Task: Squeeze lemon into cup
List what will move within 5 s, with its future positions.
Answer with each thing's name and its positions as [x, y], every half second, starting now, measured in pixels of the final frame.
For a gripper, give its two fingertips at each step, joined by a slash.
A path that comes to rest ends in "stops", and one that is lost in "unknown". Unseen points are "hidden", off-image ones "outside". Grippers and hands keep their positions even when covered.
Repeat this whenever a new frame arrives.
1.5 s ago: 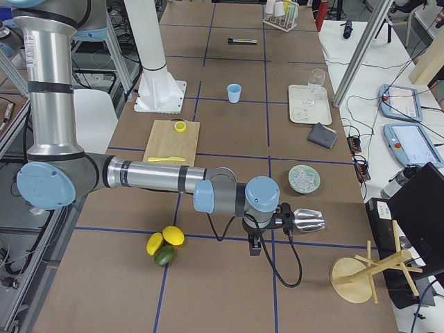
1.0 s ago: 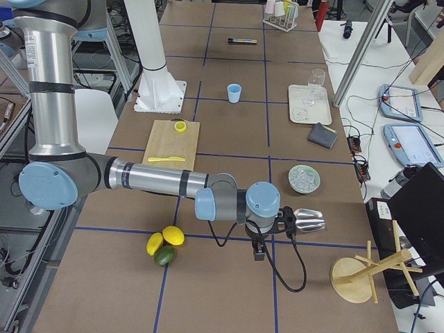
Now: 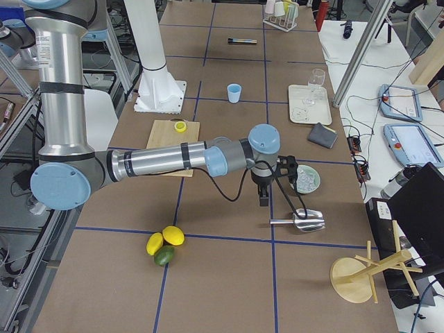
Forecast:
robot's right gripper: [261, 176]/[262, 197] [245, 137]/[243, 155] [220, 117]/[217, 132] [200, 110]/[195, 124] [184, 112]/[179, 125] [180, 119]/[176, 132] [179, 120]/[176, 133] [181, 121]/[177, 133] stops

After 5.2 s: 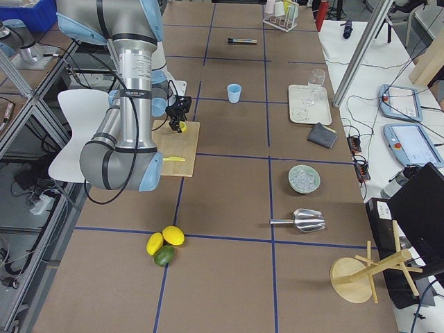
yellow lemon slice: [182, 126] [184, 123] [186, 121] [187, 117] [190, 113] [204, 102] [217, 90] [230, 80] [234, 81] [237, 83] [237, 85]
yellow lemon slice: [182, 127] [184, 126] [185, 124] [187, 124] [190, 124] [191, 127] [193, 130] [194, 133] hidden hidden hidden
robot's right gripper: [183, 122]/[180, 132] [185, 122]/[182, 130] [186, 120]/[185, 125] [187, 117]/[185, 121] [189, 111]/[187, 118] [195, 105]/[192, 112] [209, 90]/[206, 97] [233, 79]/[231, 85] [245, 78]/[243, 84] [239, 81]/[237, 87] [237, 83]/[234, 89]

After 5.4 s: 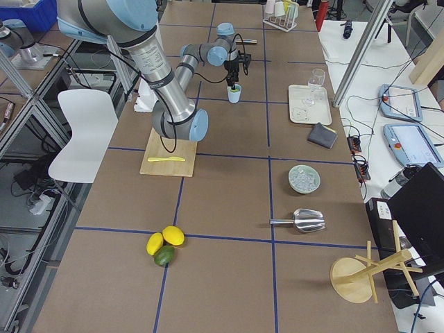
steel muddler with black tip: [242, 41] [242, 41] [242, 41] [242, 41] [242, 41] [242, 41] [242, 41] [242, 41] [244, 40] [253, 34] [262, 30]
robot's left gripper: outside outside [256, 6]/[254, 11] [252, 20]/[251, 25] [248, 31]/[248, 37] [247, 36]/[247, 42] [249, 38]/[249, 44] [249, 40]/[249, 44] [249, 41]/[249, 43] [259, 35]/[258, 37] [274, 19]/[274, 22]
robot's right gripper: [236, 82]/[233, 90] [236, 79]/[232, 90] [238, 87]/[235, 99] [251, 105]/[251, 119] [262, 126]/[264, 142] [266, 139]/[268, 158] [266, 142]/[268, 162] [266, 143]/[268, 163] [265, 144]/[267, 163] [265, 147]/[267, 166] [264, 150]/[266, 170]

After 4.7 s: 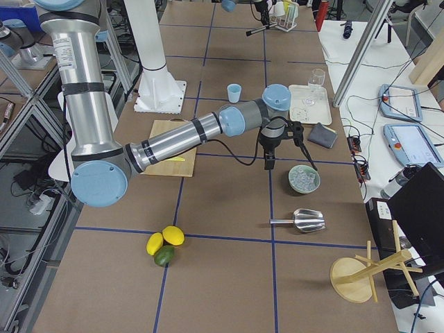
steel muddler with black tip: [261, 29] [263, 30] [266, 32] [268, 33] [261, 41] [254, 49] [247, 57] [243, 65] [241, 69] [238, 73] [236, 77]
robot's left gripper: [267, 27]/[267, 30] [277, 16]/[277, 19] [275, 20]/[275, 23] [276, 23]/[275, 25] [273, 28]/[273, 30] [260, 37]/[259, 39] [251, 46]/[249, 48] [249, 54]/[247, 56] [243, 60]/[242, 63] [241, 63]/[239, 66] [241, 68]/[239, 70]
robot's right gripper: [265, 149]/[267, 168] [263, 150]/[265, 170] [263, 148]/[265, 167] [263, 148]/[265, 168] [262, 160]/[264, 181] [260, 188]/[263, 212] [258, 196]/[261, 221] stops

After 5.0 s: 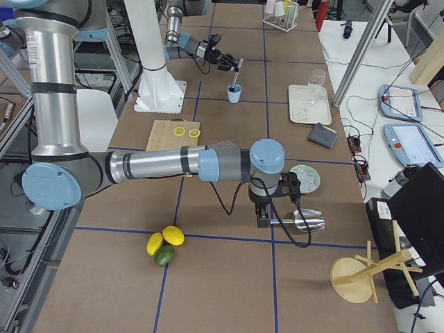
steel muddler with black tip: [236, 77] [236, 78] [235, 79] [236, 71] [236, 55] [236, 42] [236, 36] stops
robot's left gripper: [241, 68]/[239, 70] [241, 70]/[239, 73] [240, 72]/[238, 75] [240, 65]/[239, 68] [241, 42]/[238, 44] [240, 33]/[237, 35] [240, 28]/[235, 29] [242, 25]/[238, 25] [241, 29]/[238, 30] [245, 30]/[243, 32] [243, 34]/[242, 36]

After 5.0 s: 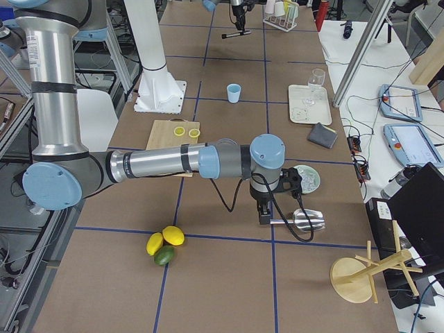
steel muddler with black tip: [236, 34] [237, 38] [239, 42] [239, 45] stops
robot's left gripper: [243, 34]/[242, 36] [245, 41]/[245, 44] [246, 44]/[247, 46] [247, 44]/[247, 47] [247, 41]/[246, 47] [250, 37]/[249, 45] [262, 16]/[259, 24] [264, 1]/[261, 9] outside outside outside
robot's right gripper: [259, 195]/[262, 220] [259, 196]/[263, 220] [259, 197]/[263, 221] [258, 197]/[262, 221] [258, 197]/[262, 221] [256, 199]/[259, 224] [247, 208]/[249, 233] [241, 212]/[242, 237] [243, 207]/[243, 232] stops

